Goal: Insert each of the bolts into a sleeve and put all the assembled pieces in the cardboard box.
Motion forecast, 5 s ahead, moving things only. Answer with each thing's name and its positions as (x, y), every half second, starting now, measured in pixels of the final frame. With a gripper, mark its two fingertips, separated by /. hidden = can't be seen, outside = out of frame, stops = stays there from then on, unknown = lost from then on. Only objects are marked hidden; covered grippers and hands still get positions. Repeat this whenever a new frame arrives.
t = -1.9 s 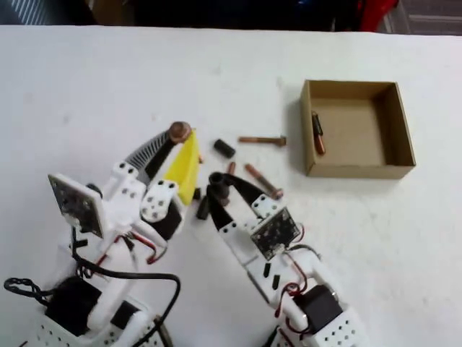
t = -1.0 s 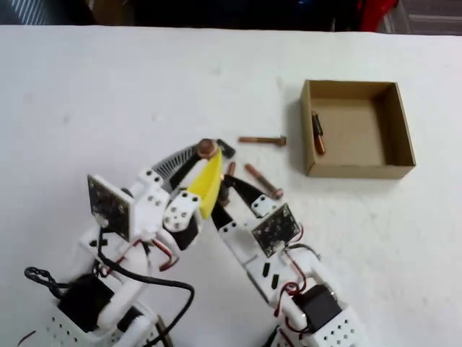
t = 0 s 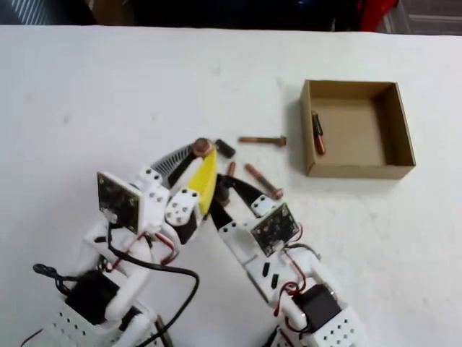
copper bolt: (208, 162) (212, 166) (212, 171) (216, 168) (217, 176) (219, 188) (230, 185) (279, 177) (327, 158) hidden hidden
black sleeve: (220, 187) (220, 187) (219, 187) (220, 187) hidden (219, 186) (229, 182) (278, 173) (326, 156) hidden hidden
left gripper: (196, 144)/(216, 148) (201, 150)/(220, 153) (201, 157)/(219, 160) (206, 155)/(224, 158) (208, 163)/(226, 166) (212, 162)/(257, 182) (180, 138)/(233, 151) (146, 151)/(162, 154) (129, 169)/(136, 171) (127, 173)/(134, 175) (127, 174)/(134, 176)
right gripper: (211, 187)/(226, 176) (211, 187)/(226, 176) (210, 188)/(225, 178) (211, 187)/(227, 177) (210, 187)/(226, 178) (212, 187)/(227, 176) (220, 182)/(238, 174) (268, 169)/(287, 164) (316, 151)/(336, 147) (329, 140)/(347, 138) (333, 132)/(350, 130)

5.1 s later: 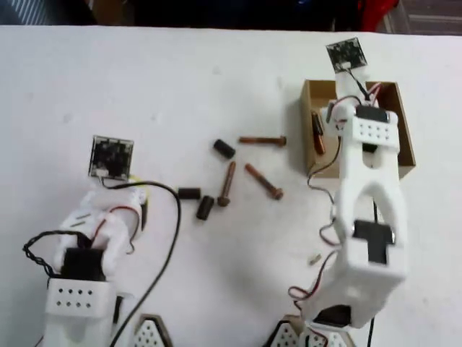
left gripper: (127, 174)/(134, 176) (127, 174)/(134, 176) (127, 174)/(134, 176) (127, 174)/(134, 176) (127, 174)/(134, 176) (127, 174)/(134, 176) (128, 173)/(136, 174) (116, 176)/(124, 178) (101, 180)/(110, 181) stops
right gripper: (334, 130)/(350, 128) (324, 128)/(339, 127) (321, 125)/(339, 123) (323, 106)/(345, 103) (320, 77)/(346, 74) (342, 45)/(375, 42) (346, 111)/(378, 107) (270, 163)/(292, 154) (222, 180)/(243, 171) (204, 192)/(224, 187) (198, 201)/(218, 203)

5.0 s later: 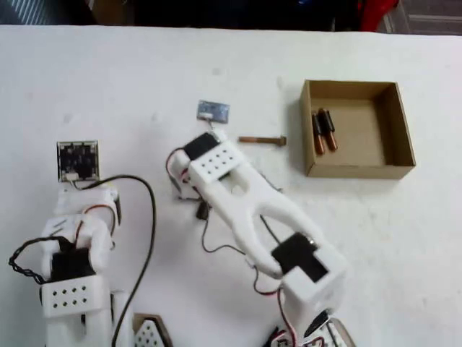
black sleeve: (205, 207) (206, 208) (206, 208) (209, 213) (222, 184) hidden hidden hidden (304, 184) (309, 187) (294, 190)
left gripper: (101, 180)/(110, 181) (101, 180)/(110, 181) (101, 180)/(110, 181) (101, 180)/(110, 181) (101, 180)/(110, 181) (120, 187)/(129, 190) (140, 194)/(148, 199) (159, 187)/(167, 192) (186, 177)/(195, 183) (208, 167)/(219, 173) (215, 168)/(228, 175)
right gripper: (198, 201)/(218, 203) (198, 203)/(217, 206) (198, 205)/(216, 208) (200, 207)/(217, 210) (214, 181)/(230, 181) (252, 171)/(270, 169) (290, 160)/(309, 156) (297, 173)/(315, 168) (296, 181)/(313, 177) (301, 184)/(318, 181) (285, 188)/(302, 184)

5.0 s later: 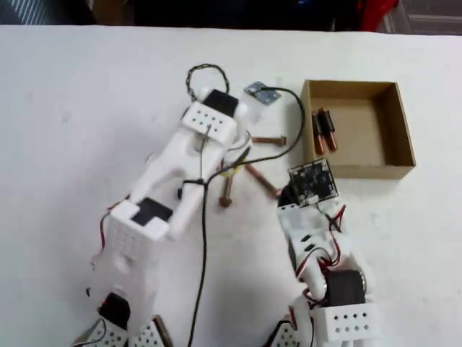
copper bolt: (227, 185) (227, 185) (226, 185) (225, 184) (223, 184) hidden hidden (157, 161) (160, 165) (162, 167) (163, 167)
left gripper: (215, 168)/(228, 175) (216, 171)/(230, 177) (216, 177)/(230, 183) (216, 183)/(230, 189) (217, 184)/(228, 190) (215, 179)/(224, 187) (187, 169)/(192, 178) (159, 159)/(160, 170) (152, 160)/(152, 170) (155, 163)/(155, 172) (155, 157)/(155, 168)

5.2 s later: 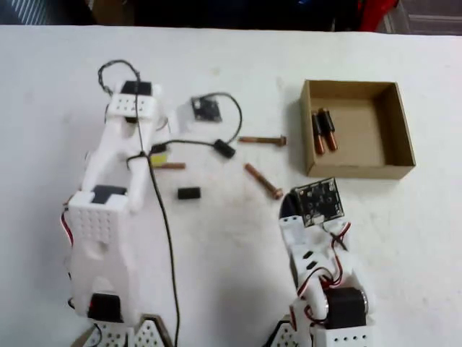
left gripper: (154, 154)/(154, 165) (148, 144)/(153, 149) (141, 140)/(152, 140) (136, 157)/(151, 156) (135, 172)/(150, 167) (136, 173)/(148, 162) (140, 174)/(149, 160) (144, 173)/(153, 161) (146, 171)/(157, 162) (147, 168)/(159, 162) (149, 165)/(161, 163)

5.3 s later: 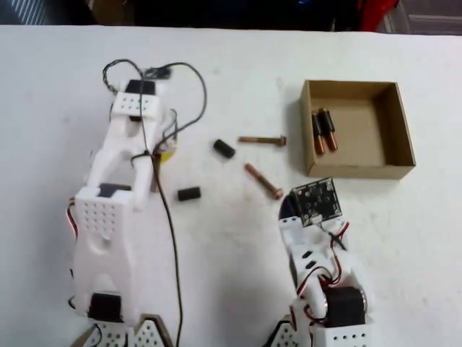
black sleeve: (297, 199) (297, 199) (264, 201) (246, 184) (230, 179) (232, 175) (239, 169) stops
copper bolt: (155, 172) hidden hidden hidden (132, 148) (149, 140) (170, 129) (194, 129) (216, 134) (222, 132) (226, 130)
left gripper: (149, 163)/(162, 163) (148, 158)/(159, 162) (147, 155)/(158, 160) (147, 139)/(158, 143) (136, 132)/(149, 137) (148, 123)/(162, 128) (165, 113)/(182, 118) (188, 111)/(206, 116) (209, 114)/(228, 119) (213, 111)/(234, 115) (216, 109)/(237, 113)
right gripper: (287, 197)/(305, 192) (287, 197)/(305, 192) (254, 200)/(272, 193) (235, 182)/(253, 176) (219, 178)/(237, 170) (222, 173)/(240, 165) (229, 167)/(247, 160) (232, 164)/(250, 158) stops

